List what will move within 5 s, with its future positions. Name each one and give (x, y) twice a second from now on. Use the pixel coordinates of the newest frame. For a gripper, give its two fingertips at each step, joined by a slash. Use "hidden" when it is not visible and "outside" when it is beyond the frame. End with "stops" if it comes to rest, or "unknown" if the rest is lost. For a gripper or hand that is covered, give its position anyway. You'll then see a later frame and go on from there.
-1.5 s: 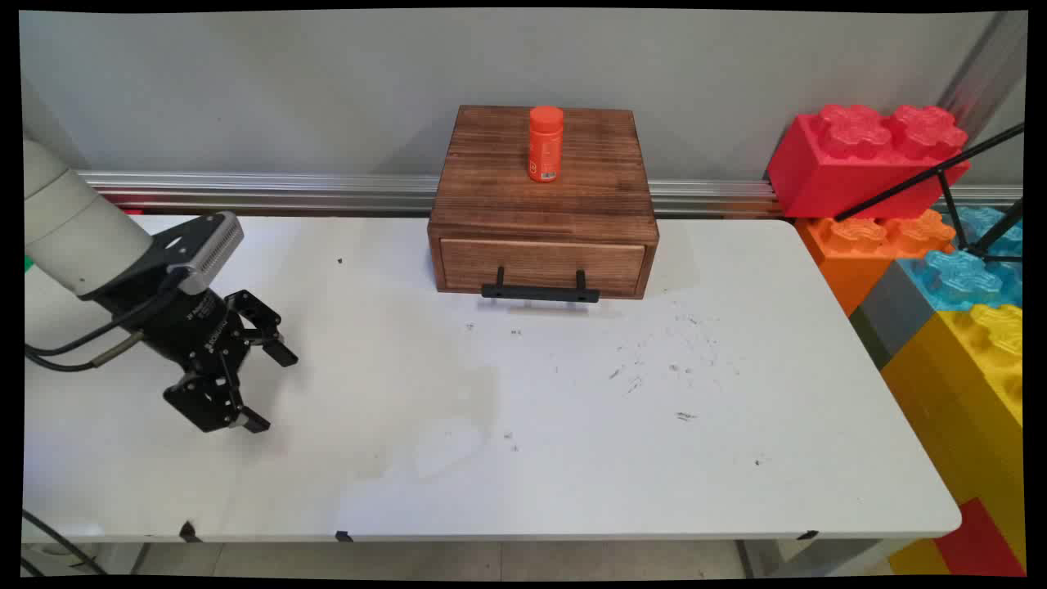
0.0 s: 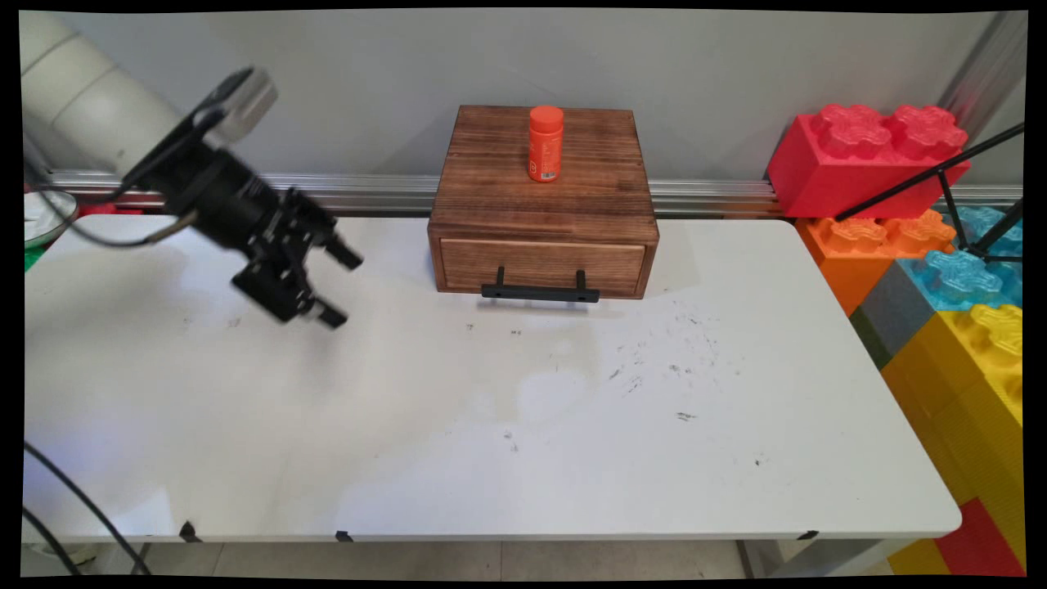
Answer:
black robot gripper: (357, 263)/(340, 322) (418, 197)/(414, 251) (479, 189)/(481, 240) (522, 222)/(529, 273) (530, 241)/(537, 290) (537, 260)/(545, 307) (541, 274)/(548, 319) (539, 279)/(545, 323) (537, 283)/(542, 328) (535, 287)/(540, 333) (535, 290)/(540, 336)

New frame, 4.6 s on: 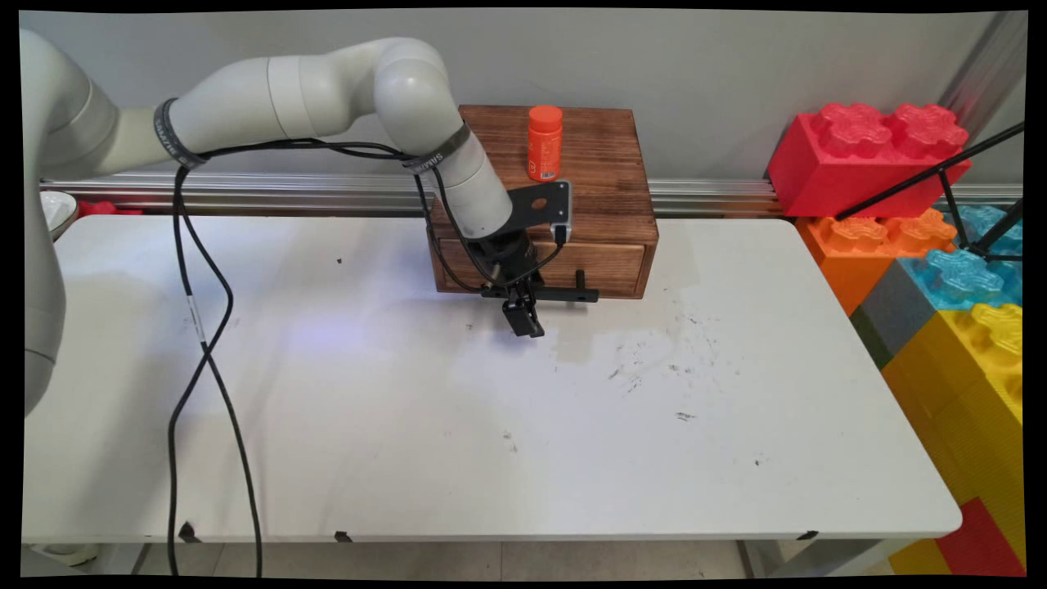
wooden drawer with black handle: (542, 267) (542, 267) (542, 271) (542, 277) (542, 287) (542, 296) (542, 306) (542, 315) (542, 324) (542, 332) (542, 339)
small blue box: hidden hidden hidden hidden (550, 240) (550, 250) (550, 263) (550, 277) (550, 290) (550, 301) (550, 312)
orange and brown toy: hidden hidden hidden hidden (550, 267) (550, 277) (551, 292) (553, 308) (553, 323) (553, 336) (553, 348)
black robot gripper: (535, 288)/(540, 334) (535, 291)/(540, 337) (538, 299)/(544, 347) (538, 311)/(545, 362) (538, 330)/(546, 383) (538, 351)/(546, 407) (537, 373)/(546, 431) (537, 394)/(546, 456) (536, 414)/(545, 478) (535, 432)/(545, 499) (535, 450)/(546, 519)

